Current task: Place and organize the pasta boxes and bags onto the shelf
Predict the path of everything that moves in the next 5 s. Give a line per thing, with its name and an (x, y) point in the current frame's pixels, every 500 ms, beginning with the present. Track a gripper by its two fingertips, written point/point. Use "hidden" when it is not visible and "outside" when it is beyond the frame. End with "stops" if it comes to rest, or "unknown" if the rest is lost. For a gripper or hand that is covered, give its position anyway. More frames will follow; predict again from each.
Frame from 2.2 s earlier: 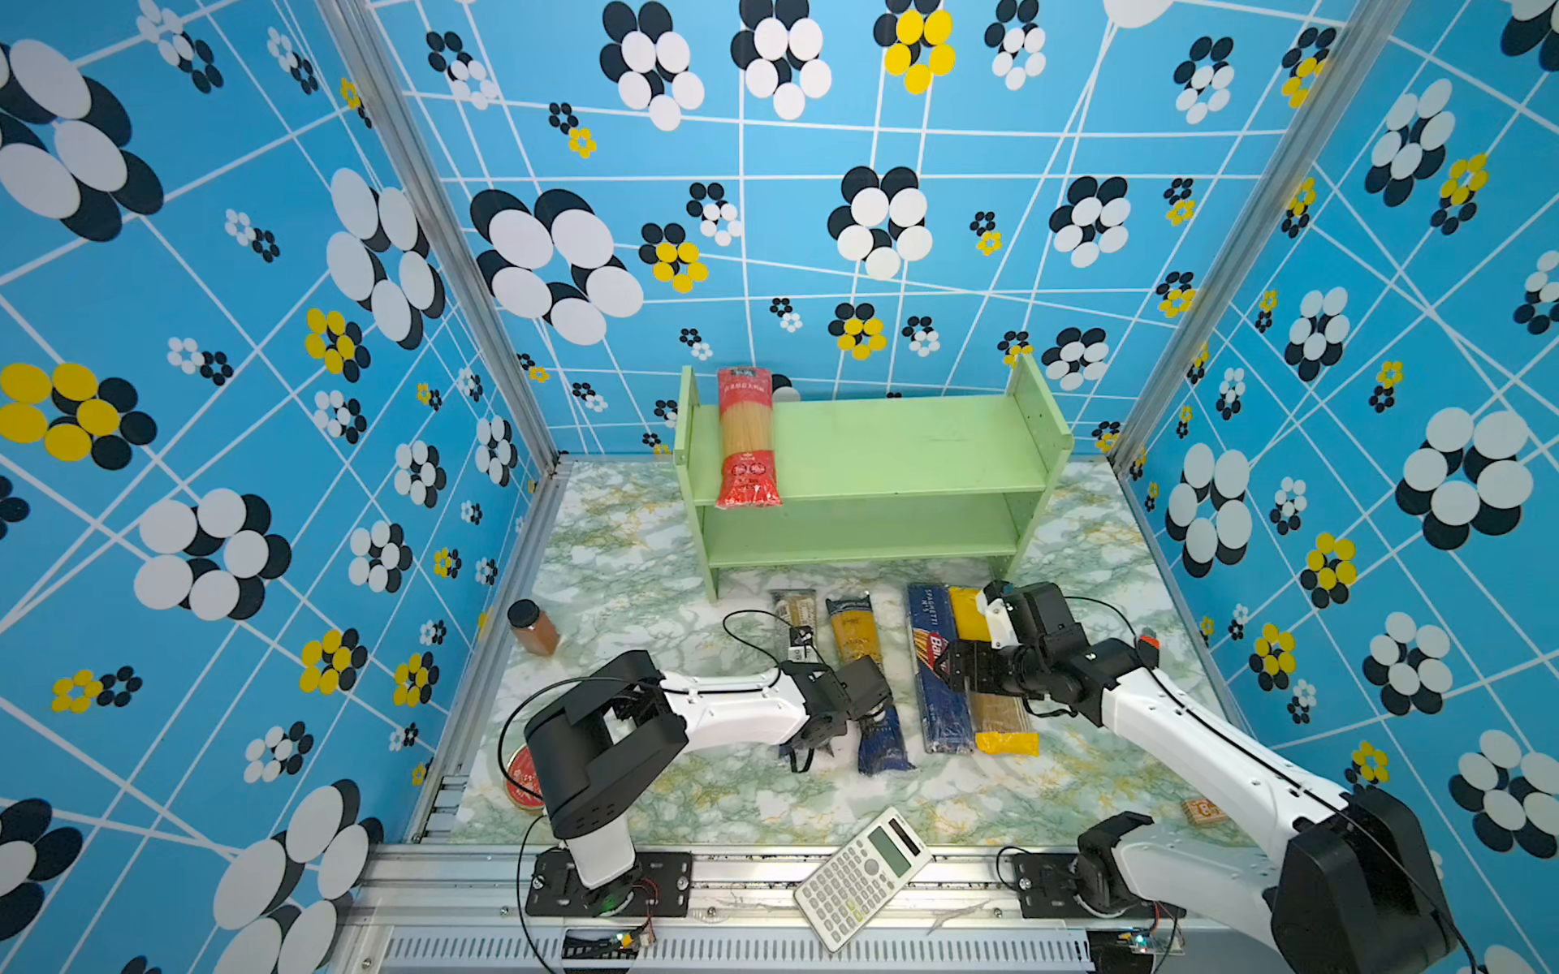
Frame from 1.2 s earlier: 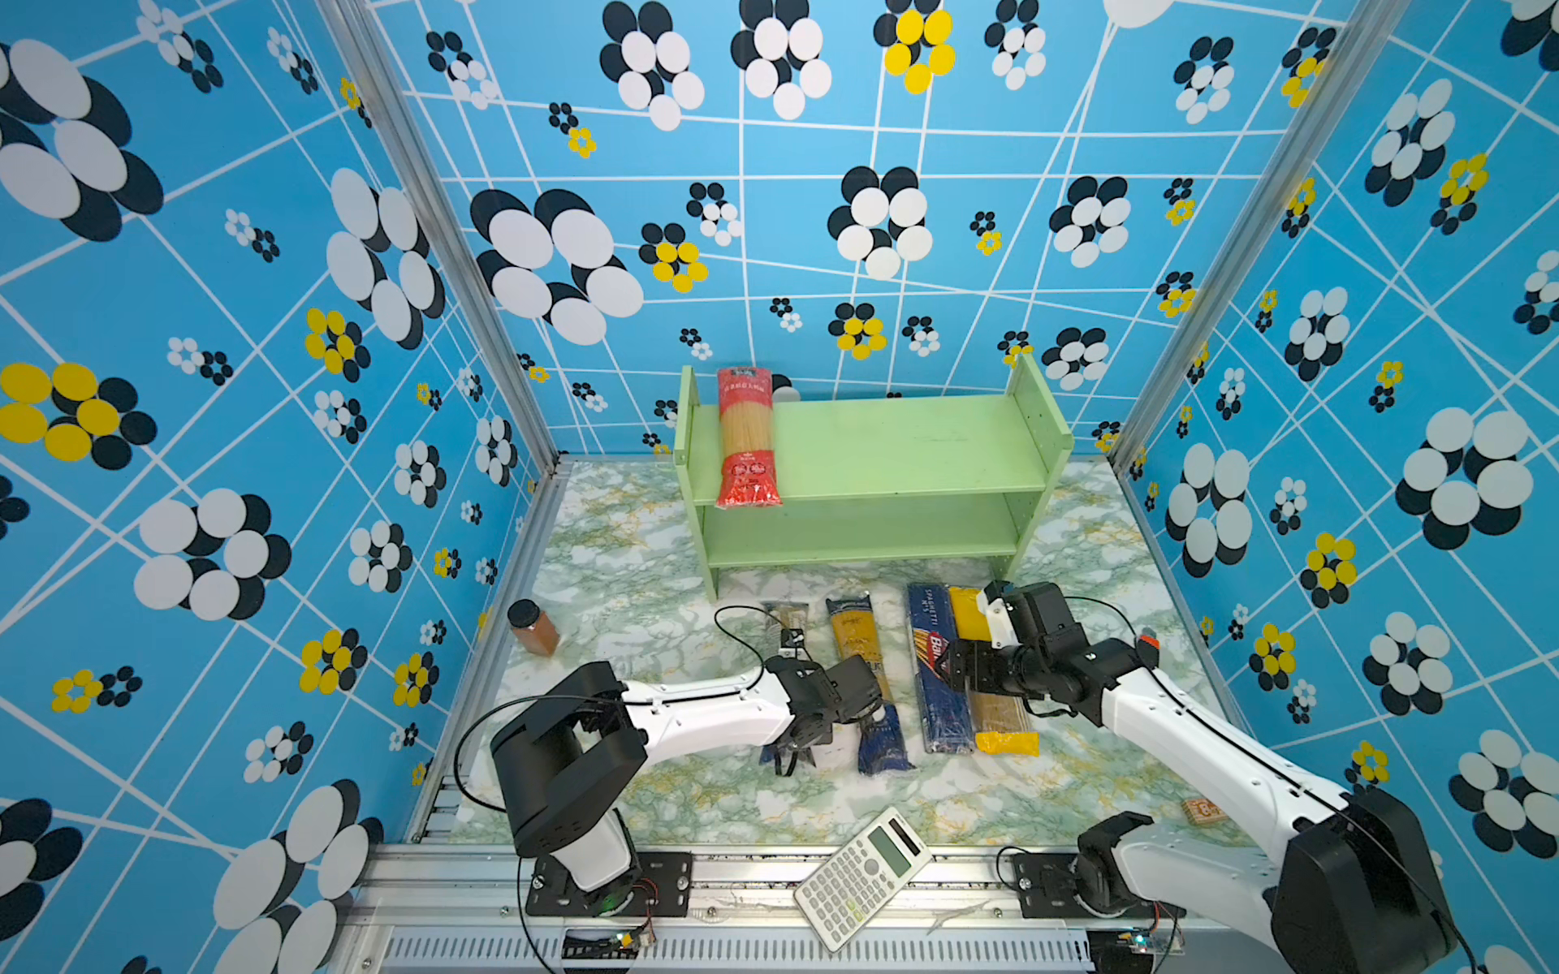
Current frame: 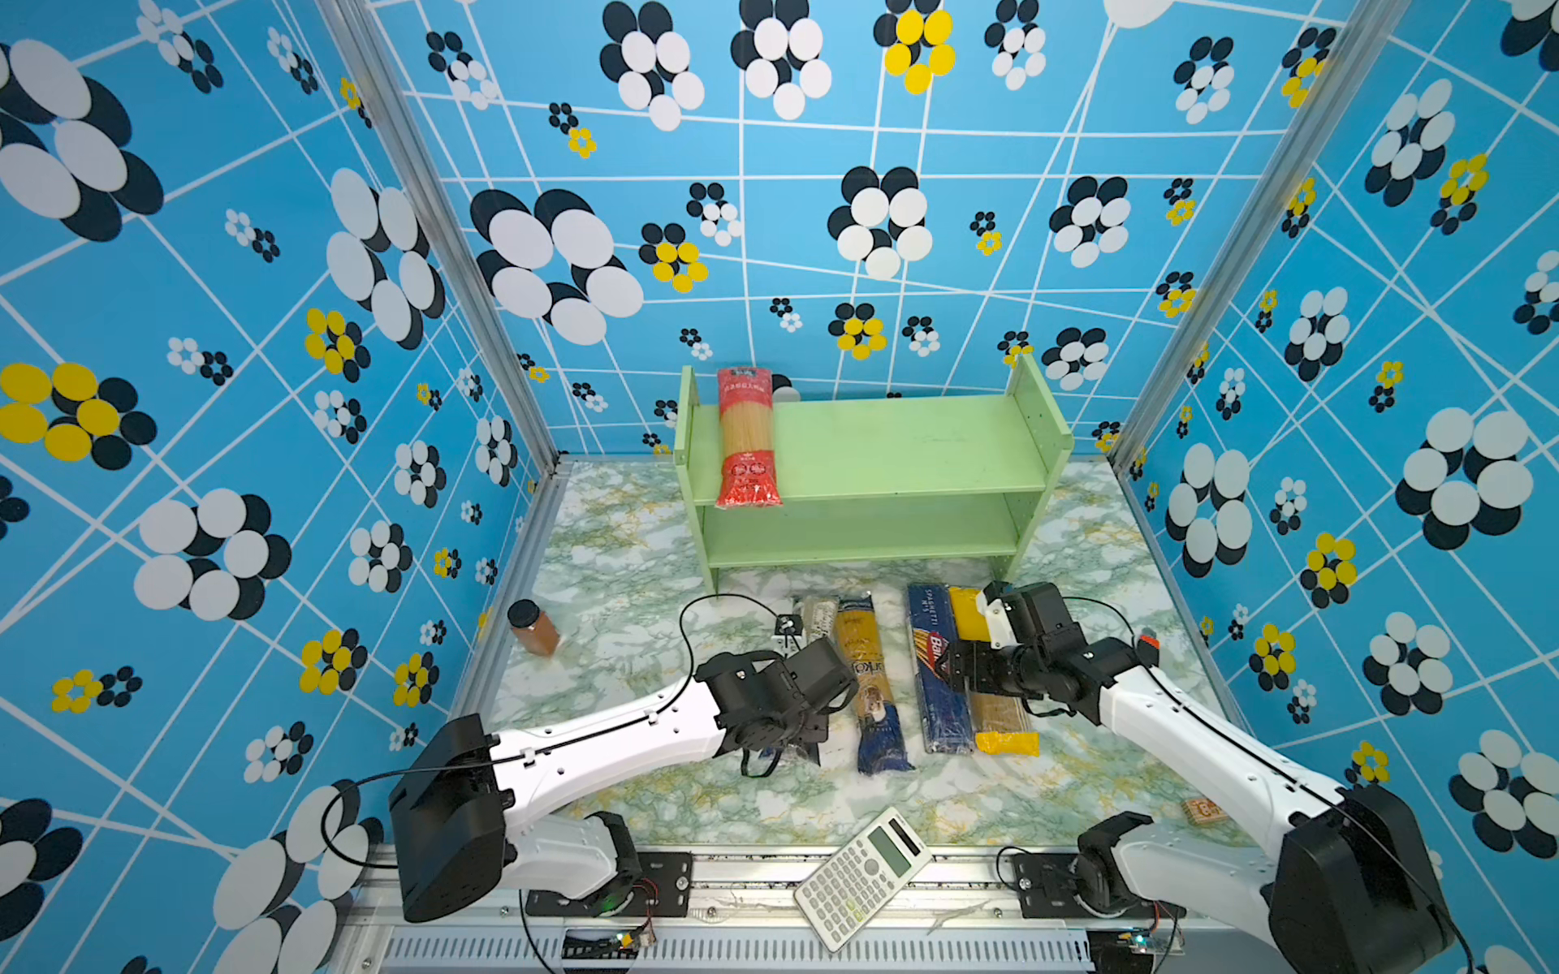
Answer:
clear spaghetti bag with white label: (806, 682) (823, 674) (838, 672) (855, 640) (877, 594) (882, 512) (883, 438) (868, 406) (862, 402) (856, 405) (849, 408)
robot's left gripper: (789, 711)/(814, 711) (804, 706)/(829, 707) (819, 707)/(843, 709) (835, 679)/(859, 682) (851, 639)/(876, 644) (862, 559)/(889, 564) (866, 484)/(894, 487) (854, 451)/(882, 451) (850, 444)/(877, 445) (842, 447)/(868, 447) (834, 455)/(859, 455)

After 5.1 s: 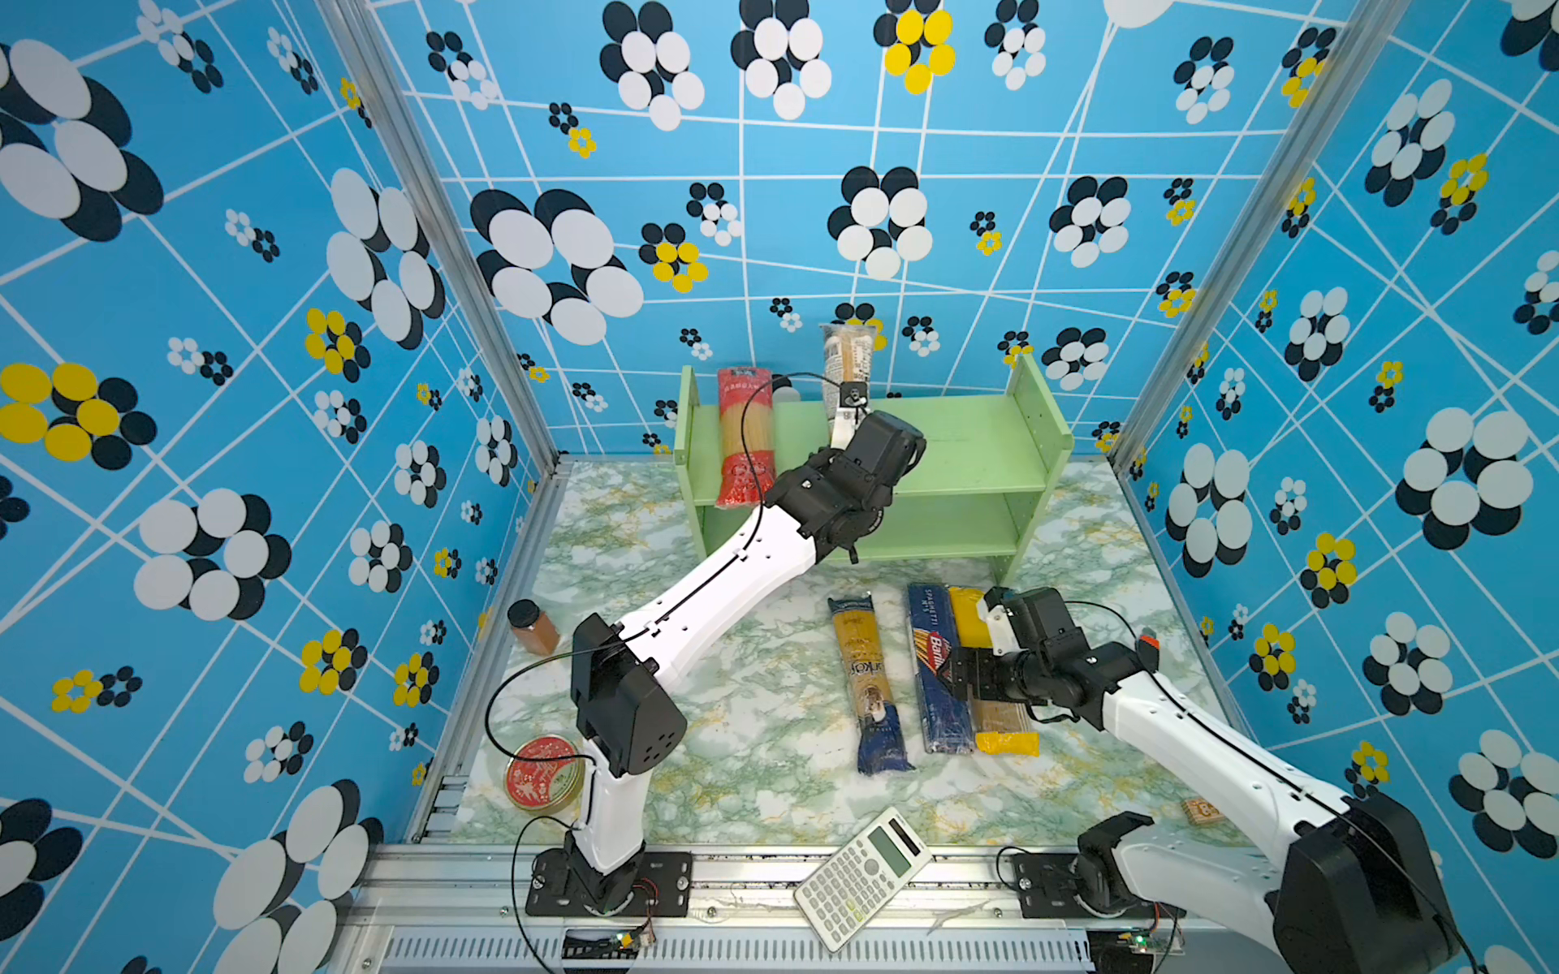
clear spaghetti bag with white label: (848, 409) (846, 411) (845, 428) (847, 439) stops
robot's left gripper: (835, 456)/(860, 456) (836, 452)/(861, 451) (834, 455)/(861, 453) (833, 456)/(865, 452) (831, 452)/(871, 447) (825, 439)/(875, 432) (814, 446)/(880, 439) (791, 501)/(865, 496) (787, 570)/(857, 571) (774, 626)/(840, 632) (757, 663)/(821, 671)

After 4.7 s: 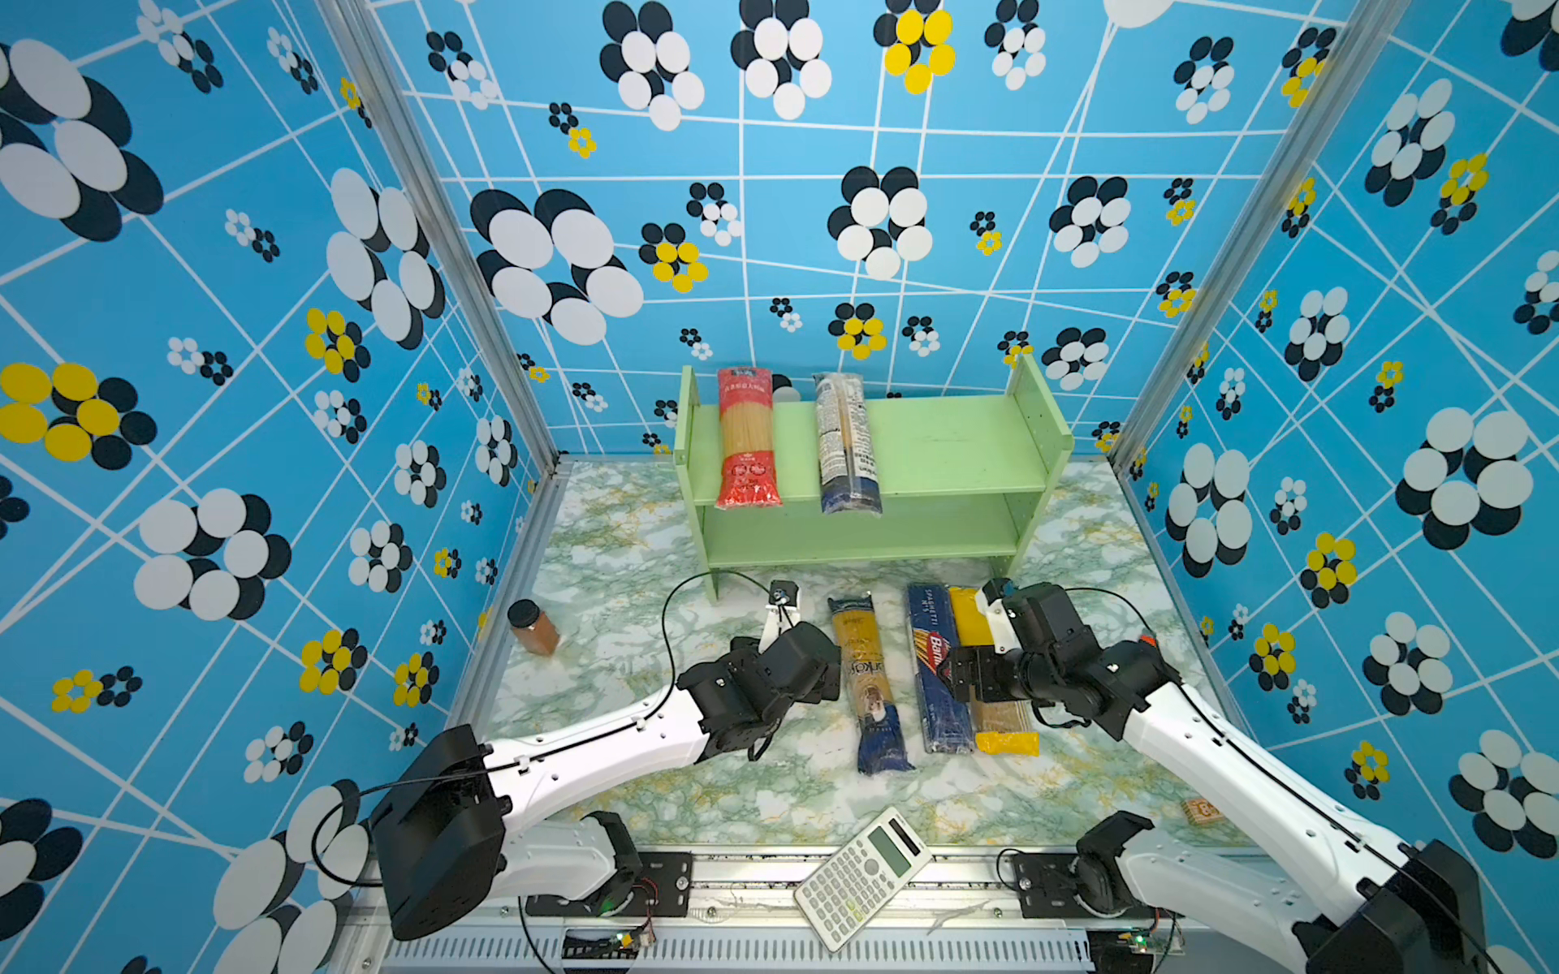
yellow and navy spaghetti bag: (867, 682) (867, 682) (867, 682) (867, 682) (867, 682) (863, 682) (853, 681) (829, 679) (805, 677) stops
robot's left gripper: (767, 646)/(832, 653) (748, 673)/(812, 682) (736, 691)/(797, 697) (738, 693)/(798, 697) (736, 695)/(796, 699) (736, 695)/(796, 699) (735, 696)/(795, 700) (715, 709)/(775, 710) (719, 714)/(778, 714) (744, 710)/(803, 712) (774, 711)/(834, 716)
robot's right gripper: (939, 672)/(994, 668) (906, 684)/(962, 672) (894, 676)/(951, 661) (878, 678)/(934, 658) (878, 673)/(934, 653) (892, 677)/(948, 656) (869, 681)/(922, 657) (825, 675)/(878, 651) (826, 669)/(881, 642) (850, 659)/(908, 636) (875, 658)/(934, 638)

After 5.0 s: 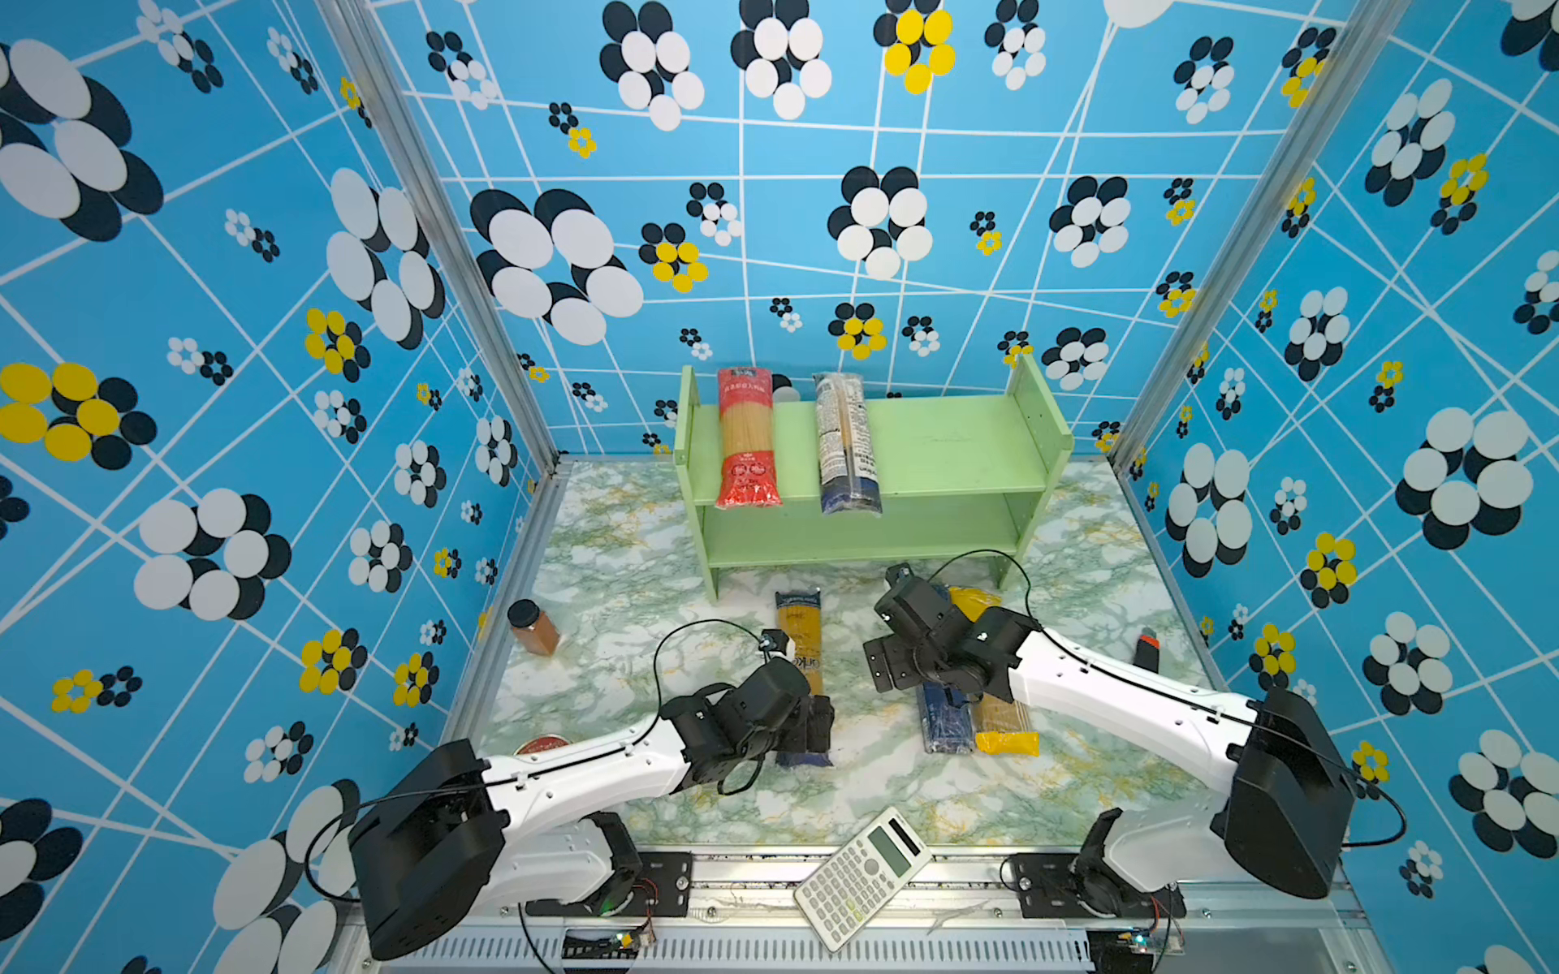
yellow and navy spaghetti bag: (801, 677) (801, 677) (801, 677) (801, 677) (799, 677) (799, 677) (799, 675) (801, 674) (804, 674) (817, 670) (842, 659)
robot's left gripper: (772, 711)/(832, 715) (776, 727)/(837, 729) (765, 731)/(827, 729) (763, 734)/(825, 730) (766, 735)/(821, 732) (775, 735)/(813, 734) (786, 731)/(808, 731) (787, 730)/(808, 730) (784, 724)/(805, 725) (790, 730)/(812, 733) (811, 716)/(833, 720)
robot's right gripper: (874, 658)/(933, 638) (885, 660)/(945, 642) (887, 659)/(947, 642) (894, 663)/(954, 646) (898, 662)/(959, 645) (899, 661)/(959, 645) (905, 661)/(965, 646) (914, 658)/(976, 644) (923, 662)/(985, 650) (928, 664)/(990, 653) (945, 666)/(1007, 658)

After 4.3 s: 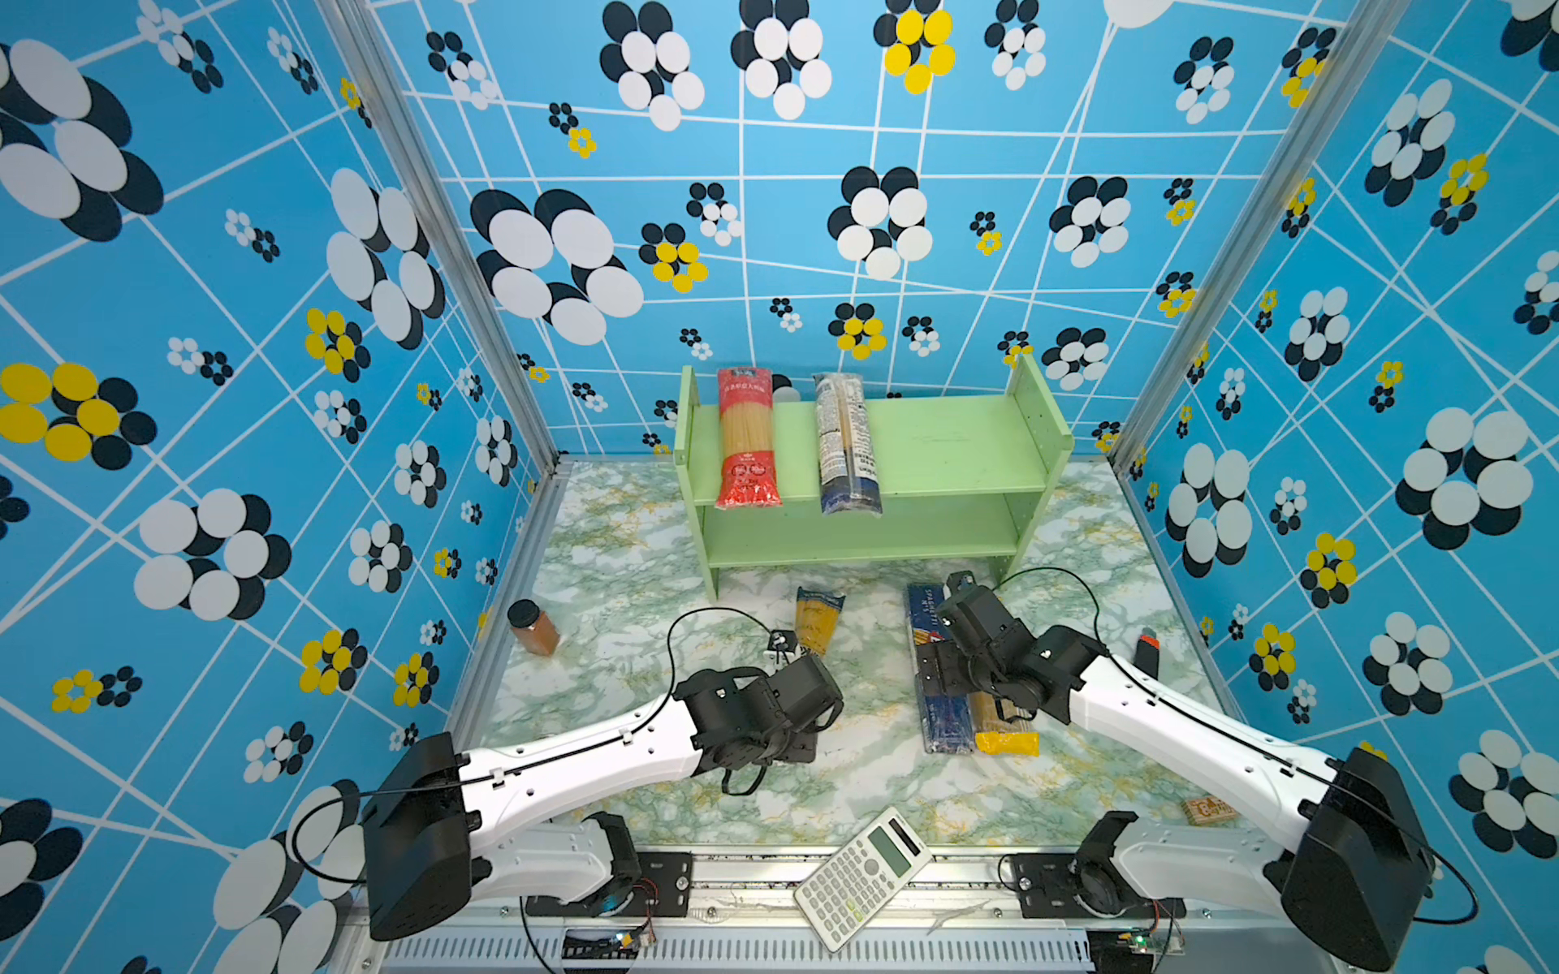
yellow and navy spaghetti bag: (806, 674) (832, 664) (858, 653) (884, 640) (920, 599) (942, 517) (975, 435) (967, 390) (945, 394) (946, 405) (948, 410)
robot's left gripper: (783, 727)/(805, 729) (800, 721)/(822, 725) (826, 709)/(847, 714) (843, 703)/(863, 710) (872, 665)/(892, 674) (901, 590)/(922, 596) (949, 496)/(970, 496) (962, 451)/(984, 447) (939, 456)/(961, 451) (941, 463)/(963, 459) (944, 468)/(966, 464)
robot's right gripper: (924, 662)/(986, 650) (935, 664)/(996, 653) (957, 671)/(1020, 666) stops

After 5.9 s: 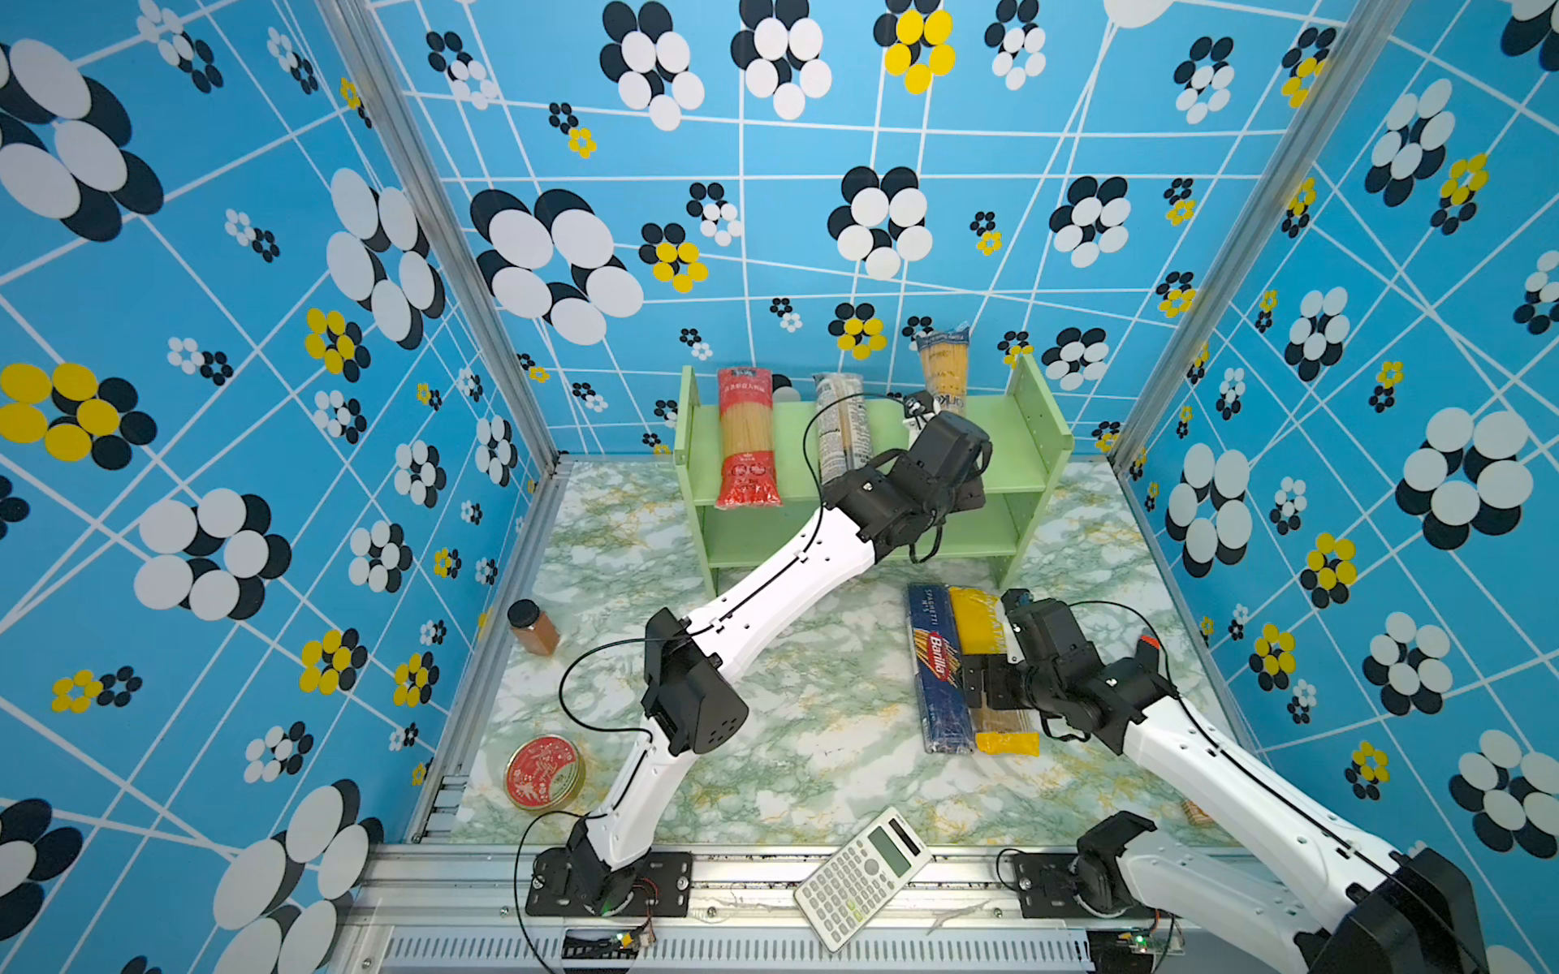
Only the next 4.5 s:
yellow and navy spaghetti bag: (950, 416) (952, 419) (963, 433) stops
robot's left gripper: (947, 475)/(968, 470) (948, 475)/(970, 470) (949, 473)/(972, 467) (952, 465)/(980, 458) (952, 458)/(986, 449) (953, 456)/(988, 447) (946, 476)/(983, 467) (956, 482)/(994, 474) (953, 484)/(1004, 474) (928, 458)/(1004, 452)

